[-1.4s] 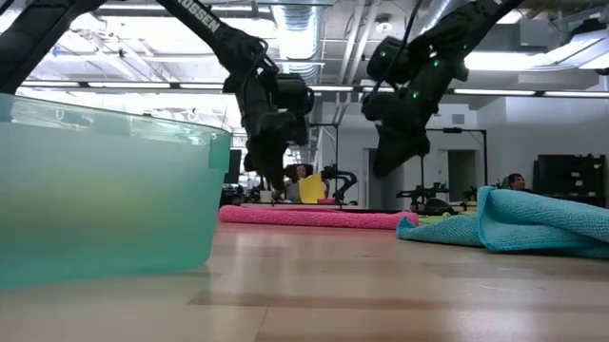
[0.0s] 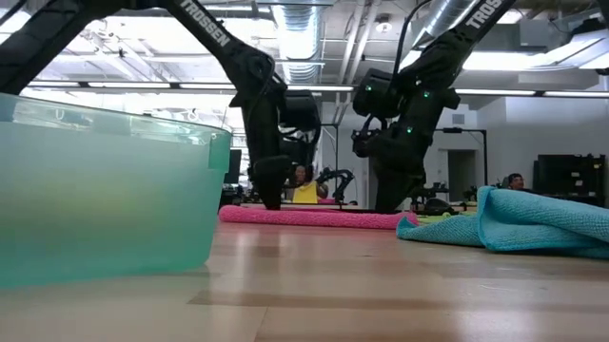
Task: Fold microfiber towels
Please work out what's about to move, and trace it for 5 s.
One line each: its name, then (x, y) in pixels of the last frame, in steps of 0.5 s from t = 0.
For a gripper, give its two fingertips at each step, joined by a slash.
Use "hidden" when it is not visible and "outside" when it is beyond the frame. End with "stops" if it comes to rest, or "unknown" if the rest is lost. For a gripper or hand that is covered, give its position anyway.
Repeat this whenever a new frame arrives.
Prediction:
robot's left gripper: (276, 217)/(276, 217) (275, 200)/(275, 200) (281, 180)/(281, 180) (252, 226)/(252, 226) (255, 206)/(255, 206) (236, 140)/(236, 140) (237, 174)/(231, 174) (233, 198)/(224, 202) (223, 223)/(214, 227) (214, 222)/(213, 222) (242, 184)/(242, 184)
robot's right gripper: (377, 218)/(380, 219) (381, 223)/(384, 224) (377, 199)/(379, 201) (397, 225)/(399, 226) (381, 187)/(381, 188) (401, 198)/(397, 200) (402, 202)/(395, 198) (401, 224)/(395, 217) (405, 237)/(399, 230) (404, 228)/(403, 228) (399, 203)/(399, 203)

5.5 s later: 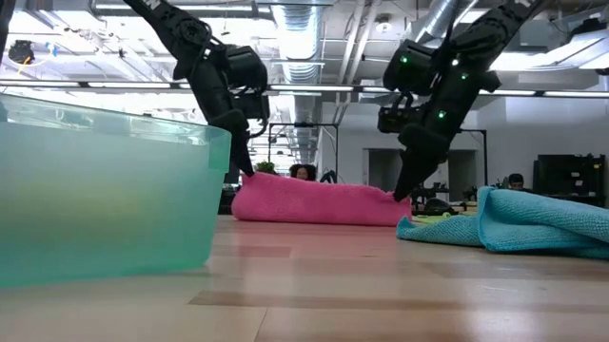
robot's left gripper: (251, 175)/(251, 175) (251, 182)/(251, 182) (248, 201)/(248, 201) (253, 197)/(254, 198) (273, 173)/(277, 170) (300, 169)/(300, 169) (273, 199)/(273, 199) (257, 206)/(258, 206) (247, 228)/(247, 228) (256, 199)/(256, 199) (262, 183)/(262, 183)
robot's right gripper: (396, 200)/(397, 200) (392, 196)/(393, 196) (393, 209)/(394, 208) (396, 211)/(400, 210) (387, 195)/(395, 196) (374, 185)/(379, 188) (382, 222)/(384, 222) (383, 223)/(385, 224) (382, 223)/(384, 223) (378, 186)/(380, 187) (316, 181)/(317, 181)

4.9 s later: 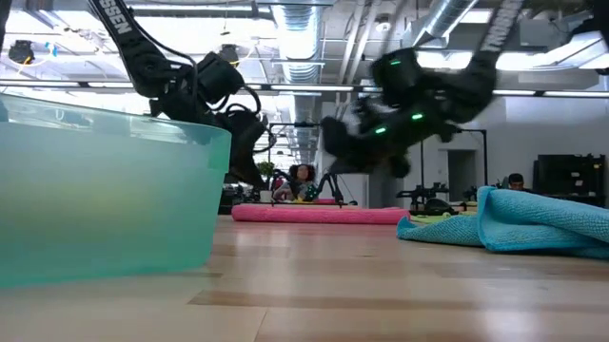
robot's left gripper: (264, 185)/(264, 185) (260, 169)/(260, 169) (264, 163)/(264, 163) (264, 155)/(264, 155) (264, 155)/(264, 155) (264, 156)/(264, 156) (268, 151)/(268, 151) (267, 152)/(267, 152) (266, 152)/(266, 152) (266, 153)/(266, 153) (262, 160)/(262, 160)
robot's right gripper: (329, 171)/(330, 171) (307, 220)/(308, 220) (307, 185)/(307, 185) (309, 217)/(309, 217) (314, 176)/(314, 175) (310, 220)/(311, 220) (347, 144)/(352, 146) (387, 190)/(411, 192) (386, 220)/(411, 222) (395, 229)/(400, 230) (385, 184)/(387, 185)

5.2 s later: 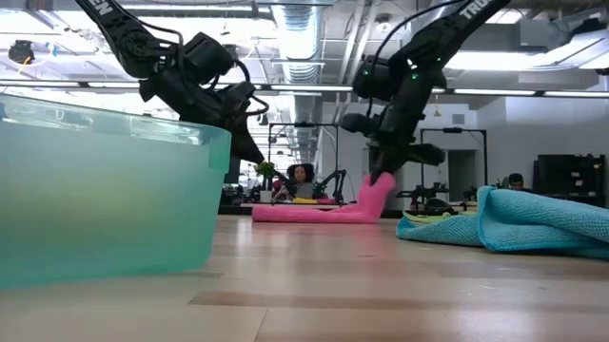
pink microfiber towel: (328, 209) (292, 203) (285, 202) (283, 201) (281, 201) (280, 200) (278, 203) (274, 208) stops
robot's left gripper: (263, 159)/(263, 159) (243, 179)/(243, 179) (224, 192)/(224, 192) (229, 217)/(229, 217) (236, 214)/(236, 214) (242, 211)/(242, 211) (242, 211)/(242, 211) (243, 210)/(243, 210) (229, 183)/(229, 183) (233, 197)/(233, 197) (235, 198)/(235, 198)
robot's right gripper: (371, 187)/(373, 187) (316, 168)/(317, 169) (299, 165)/(301, 167) (292, 161)/(294, 162) (275, 176)/(277, 178) (271, 172)/(274, 175) (262, 164)/(277, 177) (263, 143)/(277, 157) (273, 155)/(285, 163) (258, 157)/(261, 151) (261, 208)/(264, 195)

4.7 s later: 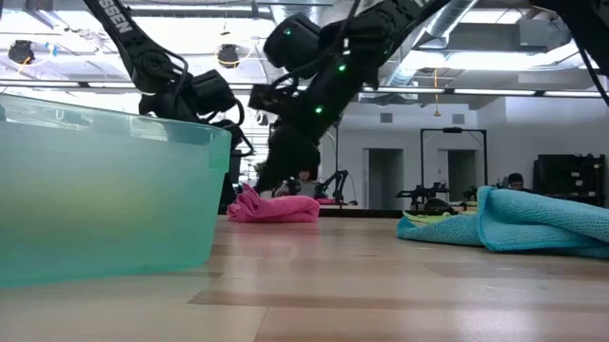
robot's left gripper: (234, 199)/(234, 199) (236, 198)/(236, 198) (239, 196)/(239, 196) (239, 195)/(239, 195) (240, 195)/(240, 195) (241, 194)/(241, 194) (241, 194)/(241, 194) (242, 193)/(242, 193) (242, 194)/(242, 194) (242, 194)/(242, 194) (235, 173)/(235, 173)
robot's right gripper: (259, 190)/(261, 180) (263, 221)/(266, 207) (271, 214)/(272, 209) (269, 175)/(269, 175) (254, 179)/(255, 178) (252, 184)/(257, 175) (242, 194)/(246, 181) (243, 205)/(247, 191) (246, 219)/(247, 210) (257, 187)/(257, 187) (273, 173)/(273, 173)

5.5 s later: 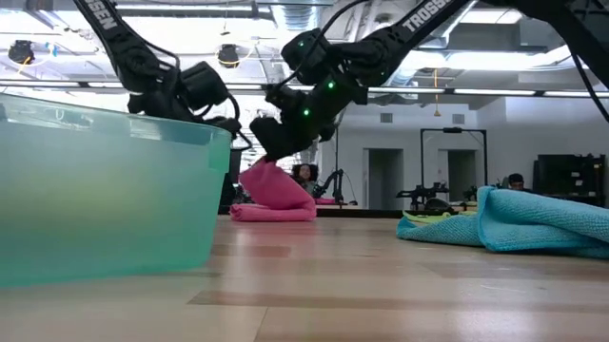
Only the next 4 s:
pink microfiber towel: (274, 198) (275, 201) (274, 205) (273, 206) (274, 206) (283, 199) (289, 196) (286, 201) (284, 199)
robot's left gripper: (235, 196)/(235, 196) (244, 205)/(244, 205) (248, 203)/(248, 203) (248, 203)/(248, 203) (250, 202)/(250, 202) (249, 203)/(249, 203) (264, 191)/(264, 191) (263, 216)/(263, 216) (264, 215)/(264, 215)
robot's right gripper: (267, 160)/(267, 160) (267, 172)/(267, 172) (253, 184)/(255, 183) (256, 196)/(264, 190) (264, 194)/(267, 191) (288, 164)/(288, 164) (314, 159)/(314, 159) (291, 188)/(291, 188) (294, 156)/(294, 156)

